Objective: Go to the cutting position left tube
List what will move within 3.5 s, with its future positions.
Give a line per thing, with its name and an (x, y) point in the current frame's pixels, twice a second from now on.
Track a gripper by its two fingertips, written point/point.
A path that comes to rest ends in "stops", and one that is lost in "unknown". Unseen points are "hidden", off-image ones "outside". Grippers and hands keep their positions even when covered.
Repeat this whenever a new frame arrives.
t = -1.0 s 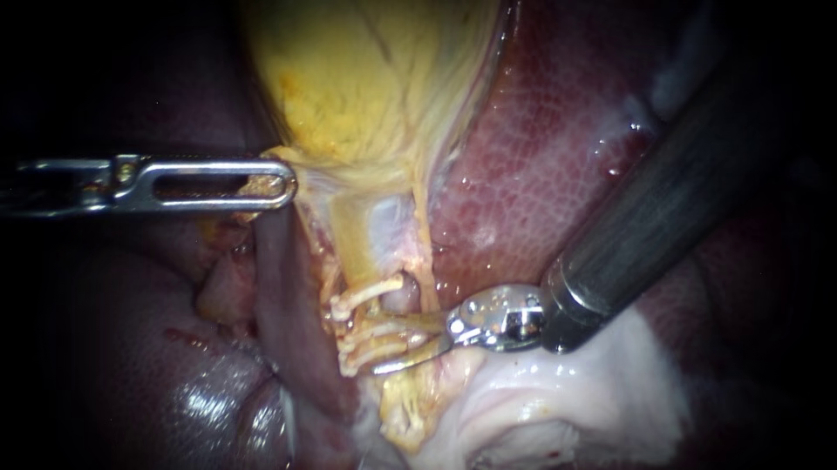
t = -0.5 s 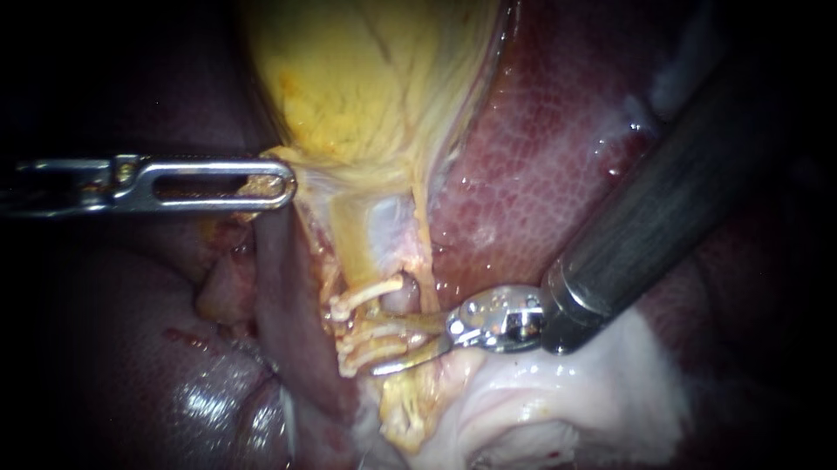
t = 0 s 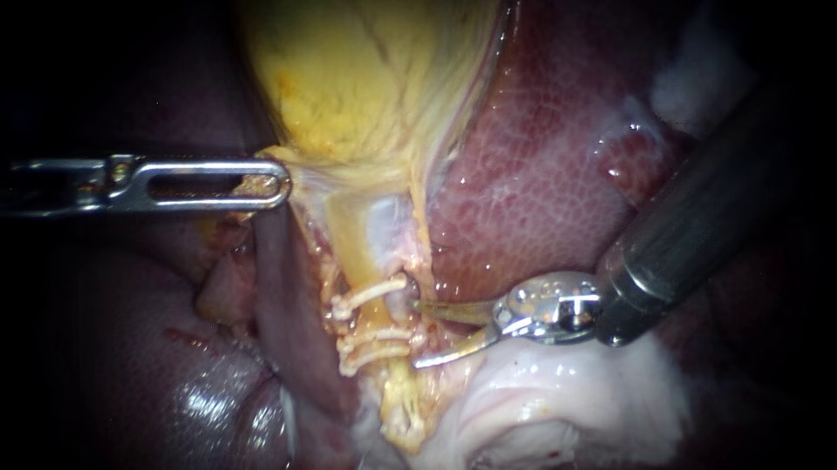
yellowish duct with white clips: (370, 303) (370, 303) (367, 304) (363, 305) (351, 307) stops
right gripper: (412, 305)/(416, 364) (405, 296)/(408, 352) (386, 307)/(390, 360) (367, 318)/(372, 368) (347, 327)/(352, 378) (322, 325)/(329, 376) (300, 320)/(312, 372) (289, 318)/(303, 370)

